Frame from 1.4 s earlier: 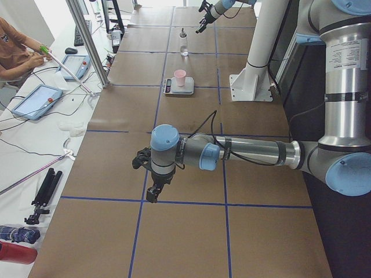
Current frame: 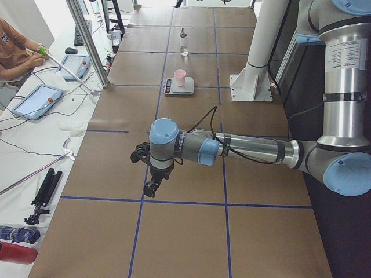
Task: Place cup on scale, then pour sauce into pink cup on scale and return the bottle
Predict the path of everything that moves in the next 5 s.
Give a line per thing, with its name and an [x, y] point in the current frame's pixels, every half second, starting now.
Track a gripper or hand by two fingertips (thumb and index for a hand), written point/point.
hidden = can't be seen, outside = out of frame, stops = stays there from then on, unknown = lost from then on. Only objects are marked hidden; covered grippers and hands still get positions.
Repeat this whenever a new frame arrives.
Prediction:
robot's left gripper: [152, 195]/[166, 179] [152, 195]/[166, 179] [153, 195]/[166, 179] [156, 198]/[168, 182] [159, 201]/[171, 184] [163, 203]/[174, 185] [167, 208]/[177, 189] [170, 215]/[178, 194] [171, 209]/[178, 188] stops
robot's right gripper: [179, 9]/outside [174, 2]/outside outside [184, 1]/outside [188, 3]/outside [188, 7]/[185, 2] [190, 8]/[187, 3] [189, 8]/[187, 3] [189, 8]/[188, 3] [191, 8]/[190, 4] [190, 9]/[191, 5]

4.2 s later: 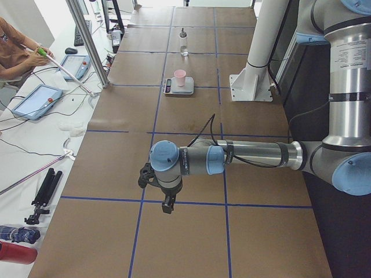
hand on the left: [44, 57]/[49, 60] [43, 57]/[48, 59] [42, 56]/[46, 59] [42, 56]/[46, 59] [41, 56]/[46, 60] [41, 57]/[45, 61] [41, 58]/[47, 63] [45, 57]/[50, 63] [51, 56]/[55, 60] [56, 52]/[61, 57] [59, 50]/[63, 55]
hand on the right: [46, 52]/[54, 57] [46, 52]/[53, 57] [45, 52]/[52, 57] [44, 52]/[51, 57] [44, 53]/[50, 57] [44, 53]/[50, 58] [43, 54]/[49, 59] [42, 53]/[49, 58] [43, 50]/[49, 54] [46, 47]/[53, 50] [48, 45]/[56, 48]
robot's left gripper: [171, 208]/[178, 187] [171, 208]/[178, 187] [171, 208]/[178, 187] [169, 206]/[177, 185] [168, 202]/[175, 182] [168, 200]/[173, 179] [168, 198]/[172, 177] stops

